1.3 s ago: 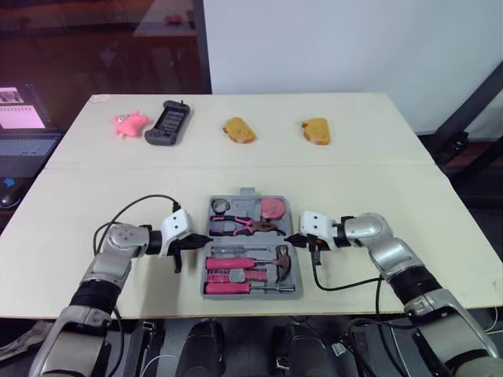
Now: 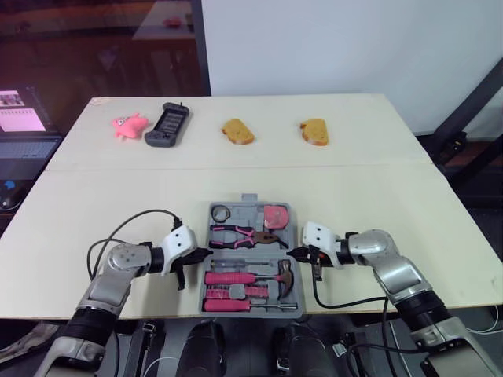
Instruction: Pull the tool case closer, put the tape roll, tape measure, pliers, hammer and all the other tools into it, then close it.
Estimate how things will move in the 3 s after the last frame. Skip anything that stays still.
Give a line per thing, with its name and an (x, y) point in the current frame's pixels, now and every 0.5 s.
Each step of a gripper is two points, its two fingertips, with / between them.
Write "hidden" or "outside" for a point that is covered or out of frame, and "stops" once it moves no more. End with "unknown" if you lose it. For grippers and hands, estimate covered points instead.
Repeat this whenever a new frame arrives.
grey plastic tool case: (251, 259) (250, 261) (250, 262) (251, 262) (248, 261) (246, 259) (245, 268)
left gripper: (213, 251)/(212, 253) (197, 248)/(197, 250) (200, 258)/(200, 260) (230, 286)/(230, 289) (237, 292)/(237, 294) (234, 291)/(234, 293) (201, 285)/(201, 287)
right gripper: (287, 252)/(287, 254) (297, 249)/(297, 250) (300, 243)/(300, 244) (293, 233)/(294, 234) (270, 216)/(276, 222) (265, 206)/(270, 211) (269, 215)/(273, 226)

